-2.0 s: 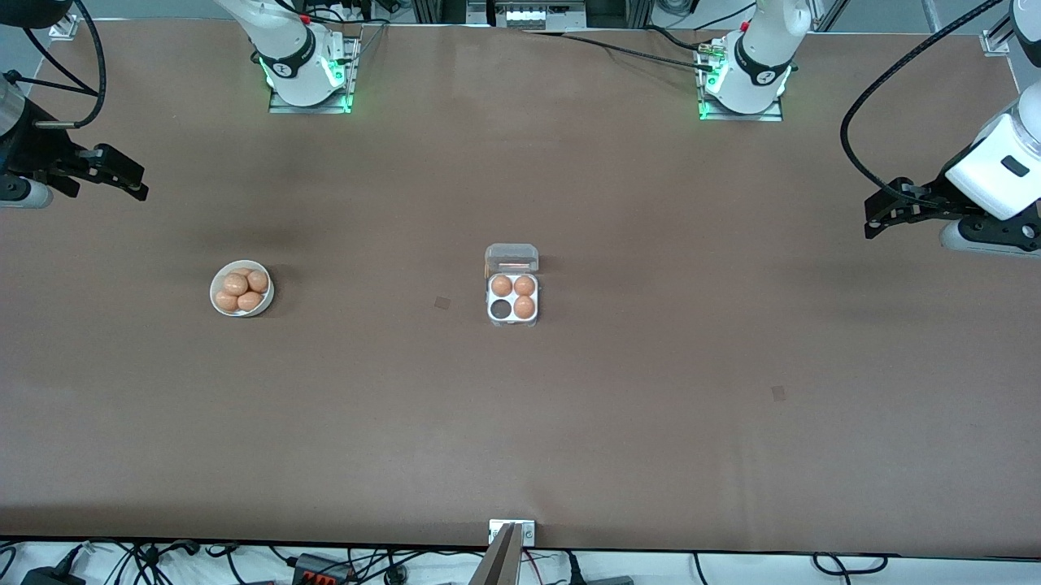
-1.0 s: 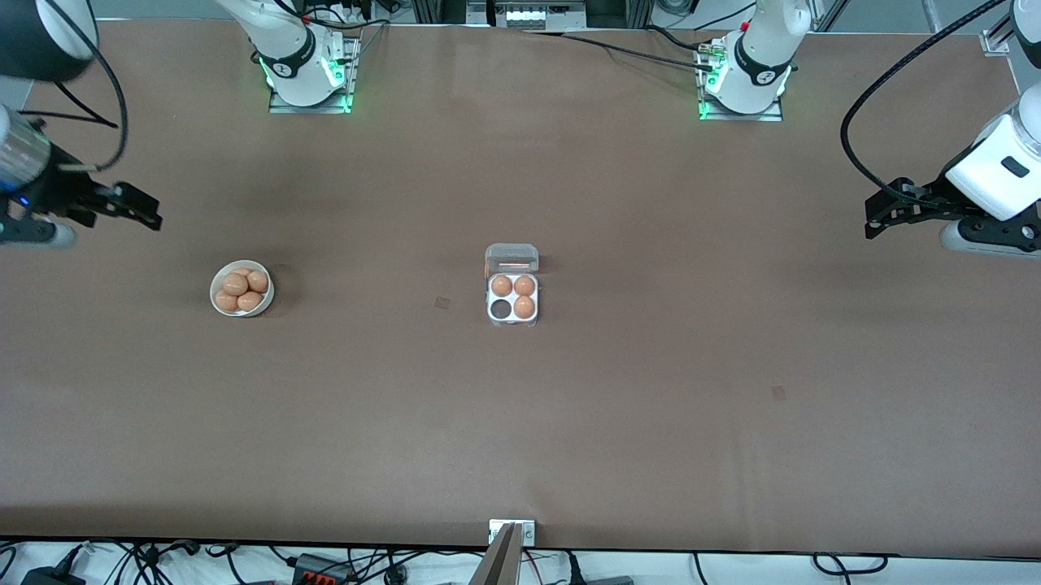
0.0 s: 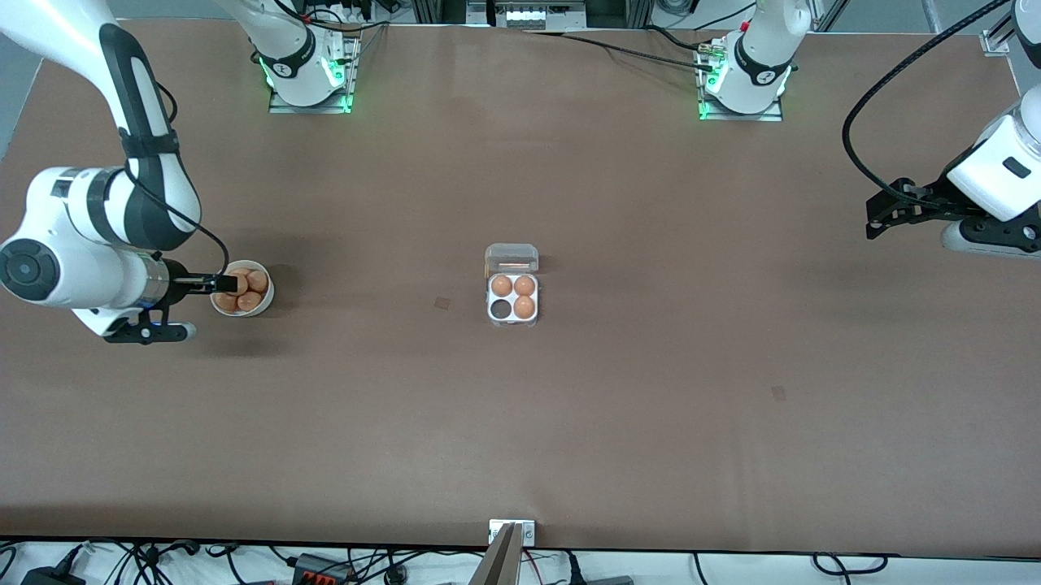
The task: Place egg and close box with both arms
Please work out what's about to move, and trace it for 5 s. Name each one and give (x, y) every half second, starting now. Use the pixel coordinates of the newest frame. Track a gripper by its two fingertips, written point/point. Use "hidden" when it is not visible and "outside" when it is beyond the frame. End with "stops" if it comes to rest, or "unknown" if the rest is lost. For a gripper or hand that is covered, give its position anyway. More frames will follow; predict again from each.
brown egg: (234, 284) (234, 284) (234, 284) (234, 284) (235, 285) (244, 289) (283, 303) (321, 317) (398, 325) (470, 312) (501, 307)
robot's right gripper: (184, 287)/(231, 286) (197, 287)/(240, 274) (208, 285)/(247, 271) (215, 283)/(247, 272) (221, 283)/(246, 274) (224, 282)/(244, 275) (207, 285)/(228, 277) (269, 309)/(290, 299) (397, 324)/(418, 316) (465, 312)/(485, 305) (484, 308)/(504, 301)

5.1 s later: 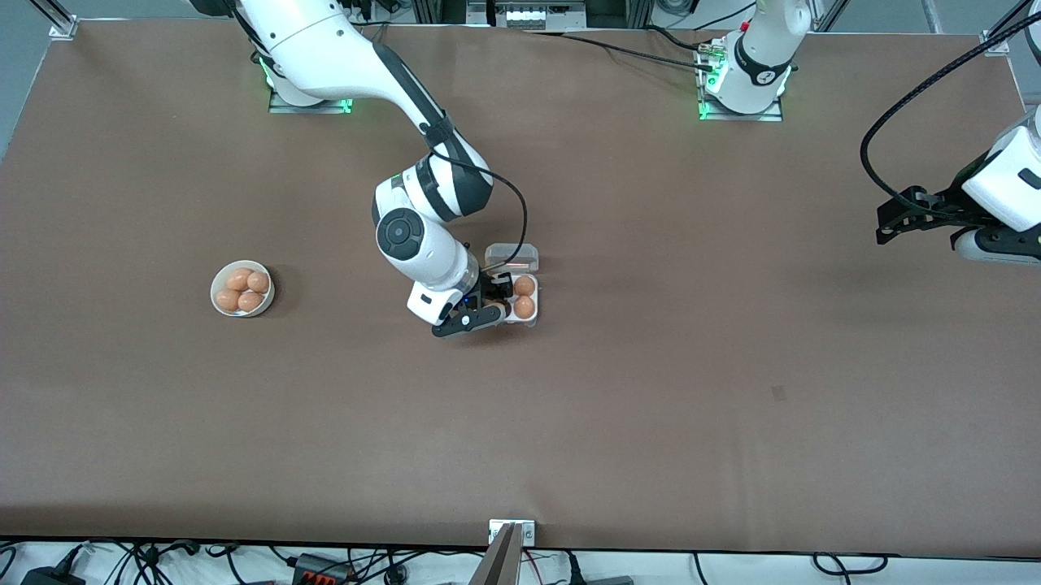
robot's left gripper: (881, 238)/(950, 244) (881, 238)/(950, 244) (881, 238)/(949, 244) (879, 238)/(948, 244) (878, 236)/(947, 243) (876, 225)/(944, 231) (870, 214)/(937, 221) (860, 212)/(884, 215) (778, 199)/(778, 199) (651, 194)/(652, 194) (566, 195)/(567, 195)
robot's right gripper: (483, 308)/(503, 302) (484, 310)/(504, 304) (489, 306)/(511, 300) (453, 314)/(499, 305) (282, 305)/(337, 300) (183, 302)/(241, 303) (86, 301)/(147, 302) (55, 260)/(118, 263) (70, 235)/(131, 237) (59, 218)/(122, 220) (56, 218)/(118, 220)

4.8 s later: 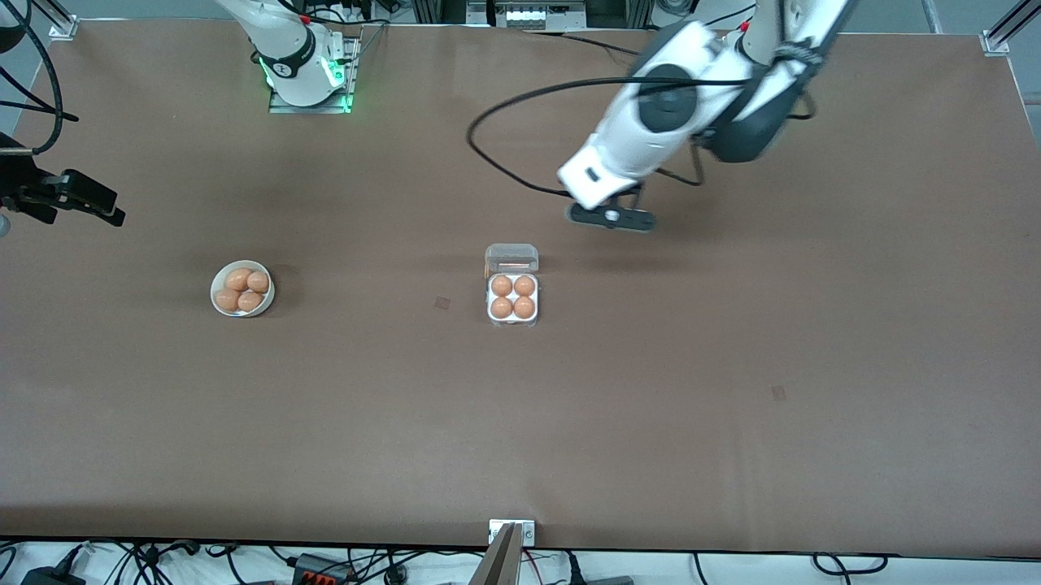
robot's left gripper: (586, 195)/(586, 195) (539, 207)/(540, 207) (518, 231)/(519, 231) (519, 277)/(519, 277) (538, 286)/(539, 286) (613, 255)/(617, 256) (640, 245)/(679, 258) (729, 250)/(791, 263) (837, 221)/(902, 225) (849, 218)/(914, 221) (856, 209)/(922, 210)

